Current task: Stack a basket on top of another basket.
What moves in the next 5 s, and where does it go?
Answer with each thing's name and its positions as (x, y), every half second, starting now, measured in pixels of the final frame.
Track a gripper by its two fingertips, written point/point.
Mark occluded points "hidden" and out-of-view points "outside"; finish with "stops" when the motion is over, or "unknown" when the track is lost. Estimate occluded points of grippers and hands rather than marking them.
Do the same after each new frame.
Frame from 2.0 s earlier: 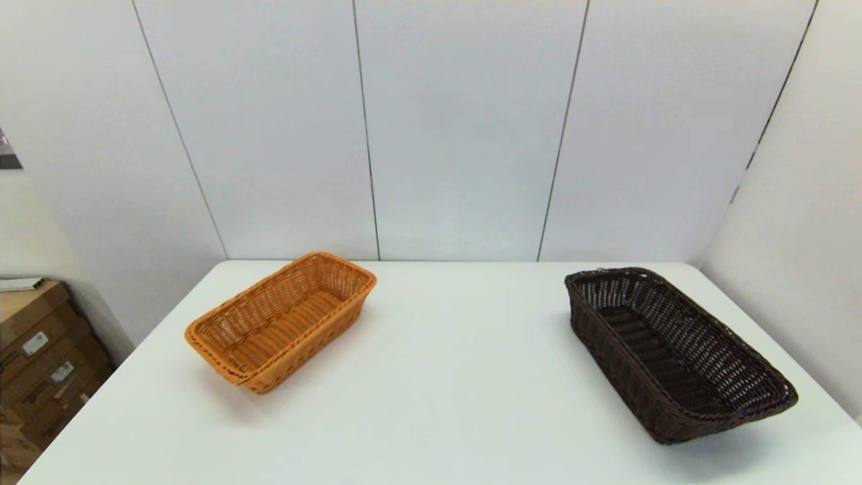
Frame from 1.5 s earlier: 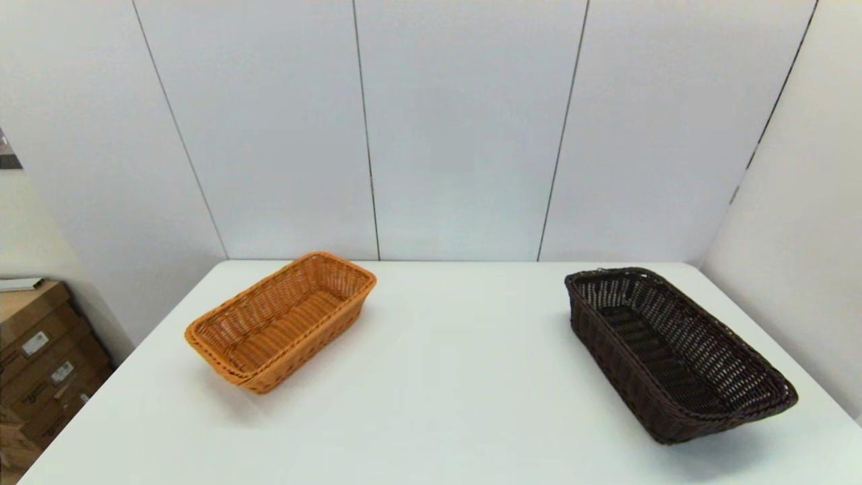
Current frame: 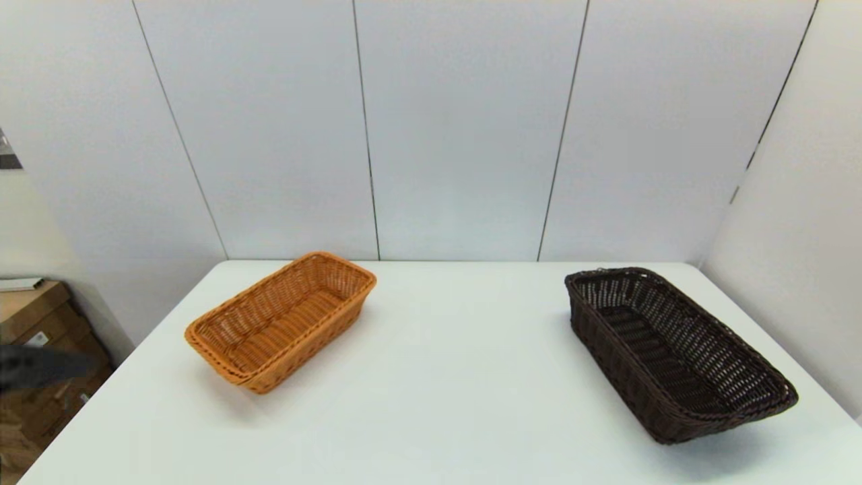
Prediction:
orange wicker basket: (282, 322) (282, 322) (282, 322) (282, 322) (282, 322) (282, 322) (289, 318) (300, 313) (311, 307) (390, 323) (418, 352)
robot's left gripper: outside/(90, 370) (146, 338)/(212, 278) (186, 353)/(237, 302) (196, 380)/(244, 328) (200, 396)/(248, 344) (204, 404)/(252, 352) (222, 392)/(243, 369) (231, 384)/(238, 376) (262, 354)/(269, 348) (317, 356)/(325, 352) (327, 381)/(334, 379)

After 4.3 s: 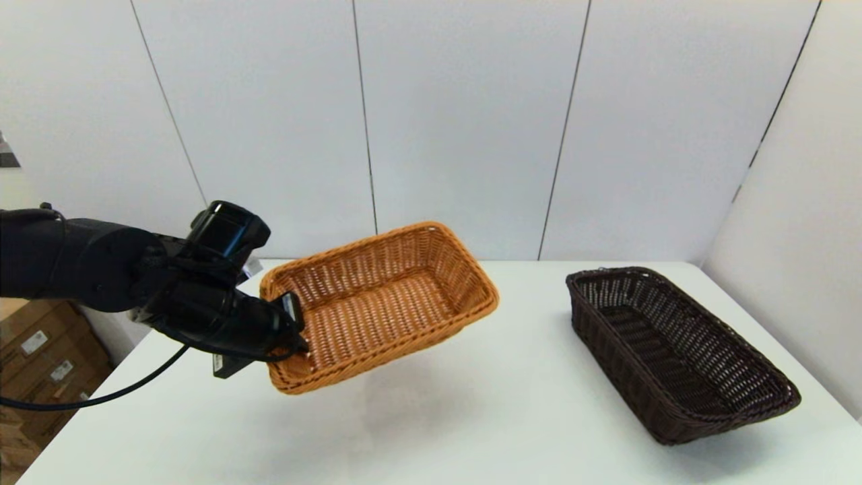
orange wicker basket: (377, 307) (413, 352) (428, 353) (442, 351) (450, 353) (451, 356) stops
robot's left gripper: (305, 351)/(313, 346) (325, 378)/(333, 376) (342, 369)/(350, 368) (361, 365)/(369, 364) (371, 368)/(378, 366) (372, 371)/(379, 369) (371, 371)/(383, 368) (357, 370)/(395, 358) (295, 325)/(353, 304) (71, 420)/(155, 404) outside

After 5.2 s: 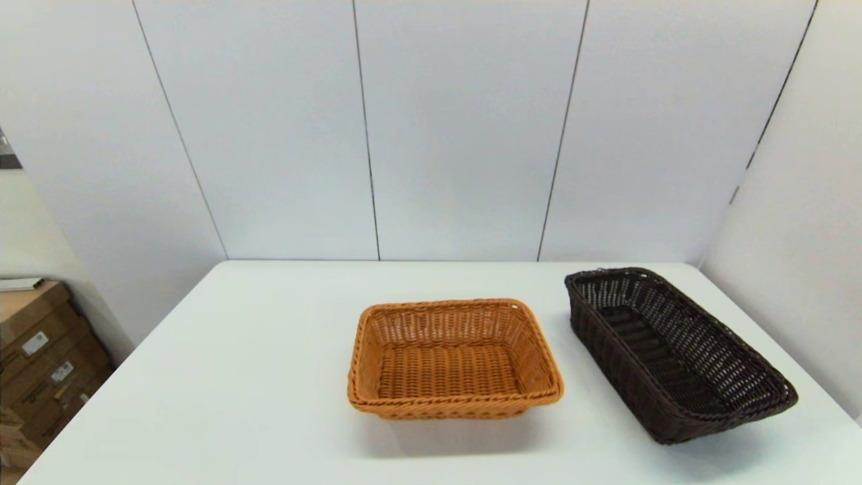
robot's right gripper: outside outside outside outside outside outside outside (812, 370)/outside (745, 350)/(832, 399) (738, 373)/(826, 434) (712, 380)/(795, 442)

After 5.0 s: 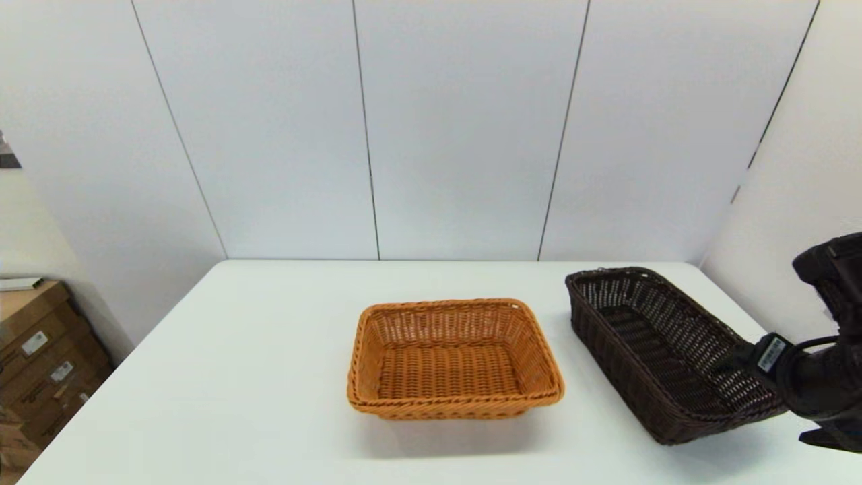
dark brown wicker basket: (675, 354) (675, 354) (675, 354) (675, 354) (675, 354) (675, 354) (675, 354) (656, 354) (657, 344) (661, 312) (666, 255)
robot's right gripper: (712, 380)/(795, 442) (692, 385)/(769, 447) (685, 396)/(759, 459) (681, 406)/(754, 469) (678, 408)/(750, 470) (676, 410)/(748, 472) (689, 423)/(728, 457) (704, 434)/(715, 443) (708, 414)/(717, 422) (716, 369)/(724, 378) (728, 313)/(735, 322)

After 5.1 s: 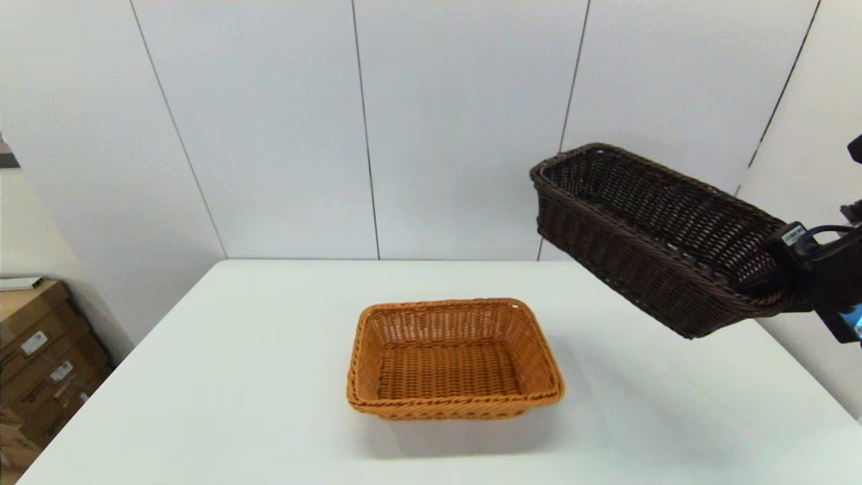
dark brown wicker basket: (668, 240) (605, 260) (546, 338) (503, 347) (474, 326) (458, 311) (448, 307) (446, 313) (449, 316) (453, 321) (451, 328)
robot's right gripper: (726, 303)/(733, 312) (684, 312)/(693, 320) (644, 368)/(654, 371) (597, 354)/(607, 355) (562, 332)/(571, 334) (543, 314)/(551, 316) (531, 317)/(539, 319) (528, 326)/(536, 328) (531, 329)/(539, 332) (532, 332)/(540, 335) (530, 339)/(537, 342)

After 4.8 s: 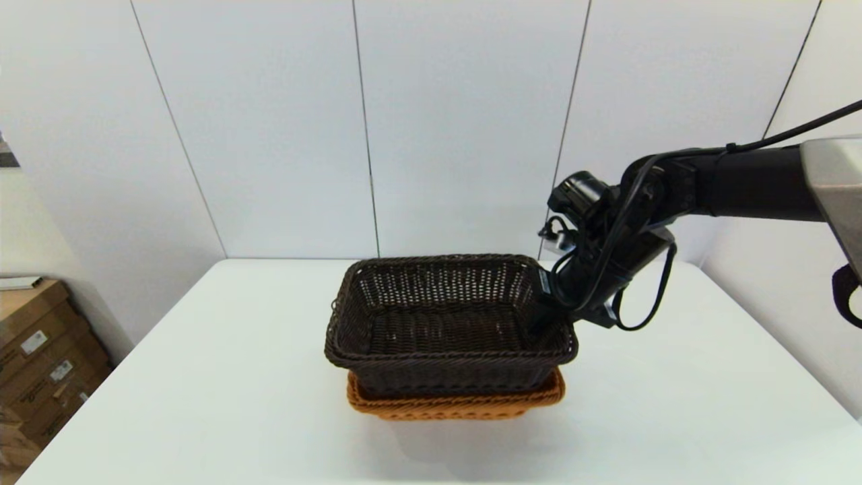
robot's right gripper: (531, 337)/(538, 339) (528, 342)/(535, 345) (526, 343)/(533, 346) (529, 339)/(536, 342) (533, 338)/(540, 341) (531, 340)/(539, 342) (521, 338)/(546, 346) (520, 309)/(562, 325) (599, 253)/(662, 276) outside outside

